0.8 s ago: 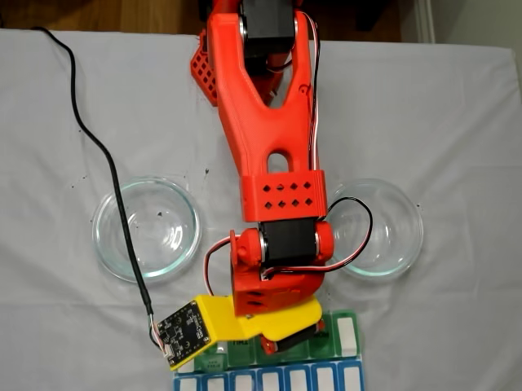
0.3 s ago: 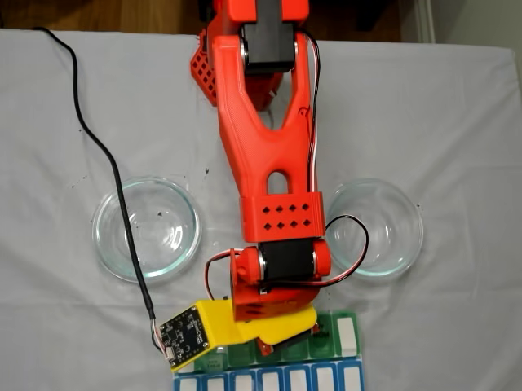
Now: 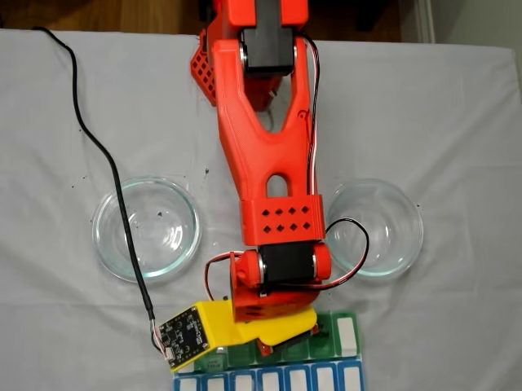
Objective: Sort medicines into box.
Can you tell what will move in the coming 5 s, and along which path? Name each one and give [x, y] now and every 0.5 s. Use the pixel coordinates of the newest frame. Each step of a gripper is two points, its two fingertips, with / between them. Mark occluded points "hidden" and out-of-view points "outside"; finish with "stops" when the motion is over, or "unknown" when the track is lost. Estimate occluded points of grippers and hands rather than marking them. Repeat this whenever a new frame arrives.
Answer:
green FRI pill box lid: [214, 362] [214, 362] [214, 362] hidden hidden [214, 346] stops
gripper: [260, 318]/[260, 318] [263, 306]/[263, 306] [258, 351]/[258, 351] [202, 373]/[202, 373] [213, 357]/[213, 357] [225, 344]/[225, 344] [221, 339]/[221, 339] [211, 316]/[211, 316] [214, 316]/[214, 316] [229, 358]/[229, 358] [245, 240]/[245, 240]

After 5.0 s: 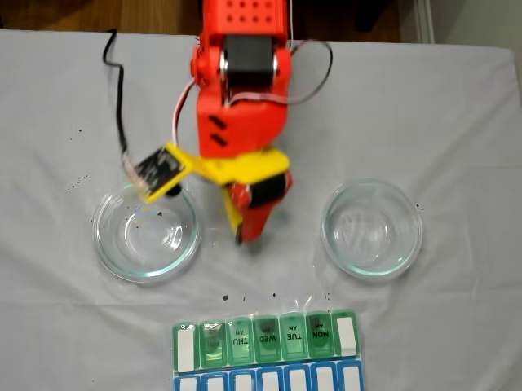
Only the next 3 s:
gripper: [245, 240]/[245, 240] [245, 174]/[245, 174] [248, 166]/[248, 166] [244, 166]/[244, 167] stops

